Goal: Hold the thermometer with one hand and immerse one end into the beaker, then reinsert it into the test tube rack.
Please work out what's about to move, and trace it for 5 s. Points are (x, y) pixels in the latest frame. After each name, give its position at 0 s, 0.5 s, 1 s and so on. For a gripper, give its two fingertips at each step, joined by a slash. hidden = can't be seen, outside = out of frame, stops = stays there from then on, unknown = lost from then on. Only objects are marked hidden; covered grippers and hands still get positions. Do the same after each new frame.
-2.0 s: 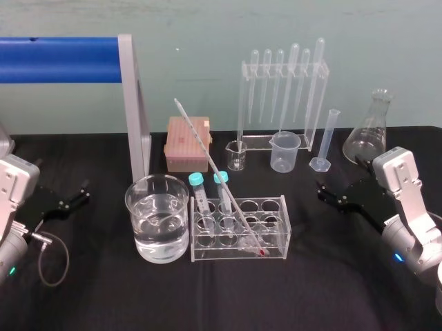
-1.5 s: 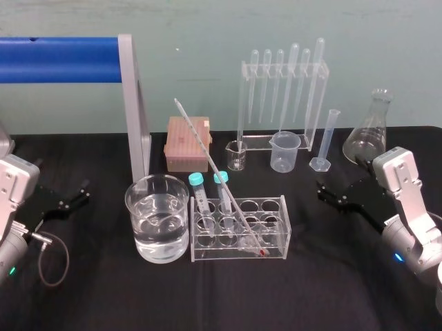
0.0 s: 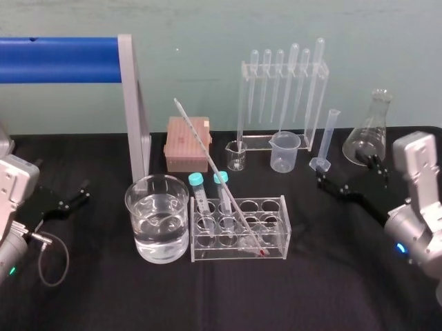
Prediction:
glass thermometer with red bulb: (219, 177) (219, 177) (219, 177) (219, 177) (219, 177) (219, 177) (220, 176) (224, 167) (239, 128) (243, 83) (171, 64)
robot's right gripper: (318, 168)/(355, 152) (265, 145)/(295, 128) (201, 165)/(224, 138) (180, 163)/(204, 136) (178, 160)/(203, 133) (180, 155)/(199, 136) (188, 149)/(194, 142) (191, 144)/(193, 142) (205, 109)/(207, 107) (235, 42)/(237, 40) (147, 7)/(149, 5)

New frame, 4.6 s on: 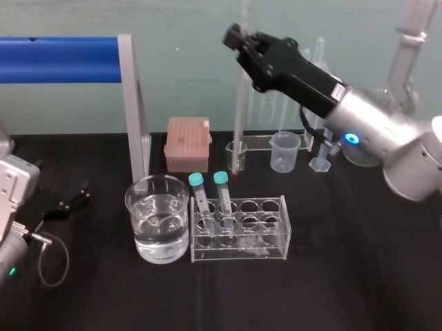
glass thermometer with red bulb: (241, 72) (154, 62) (144, 119) (147, 152) (147, 165) stops
robot's right gripper: (227, 30)/(229, 28) (129, 16)/(131, 14) (122, 88)/(124, 85) (125, 131)/(127, 128) (125, 134)/(127, 132) stops

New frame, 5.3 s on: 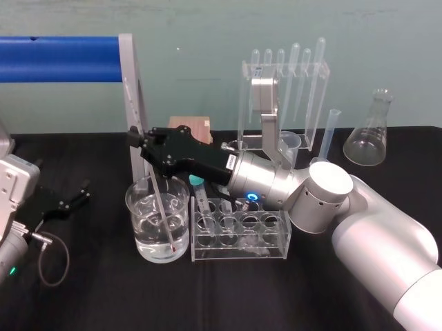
glass thermometer with red bulb: (150, 164) (150, 164) (150, 164) (151, 163) (148, 127) (162, 48) (207, 42) (234, 107) (234, 129) (235, 128) (238, 138)
robot's right gripper: (127, 133)/(128, 131) (129, 131)/(131, 128) (128, 132)/(130, 130) (127, 133)/(129, 130) (125, 118)/(127, 116) outside outside (218, 80)/(220, 78) (214, 95)/(216, 93) (217, 95)/(218, 93) (220, 109)/(222, 107)

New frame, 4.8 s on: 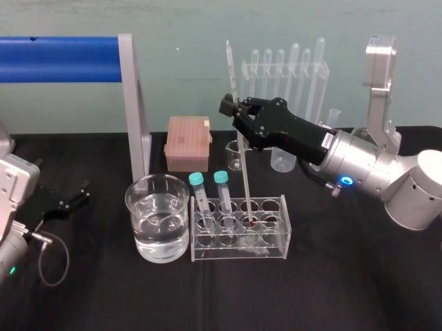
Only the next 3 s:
glass thermometer with red bulb: (240, 133) (236, 146) (232, 159) (228, 170) (223, 175) stops
robot's right gripper: (221, 101)/(223, 99) (213, 125)/(215, 123) (207, 143)/(209, 140) (206, 142)/(208, 138) (198, 147)/(210, 131) (225, 103)/(251, 80) (305, 133)/(343, 121)

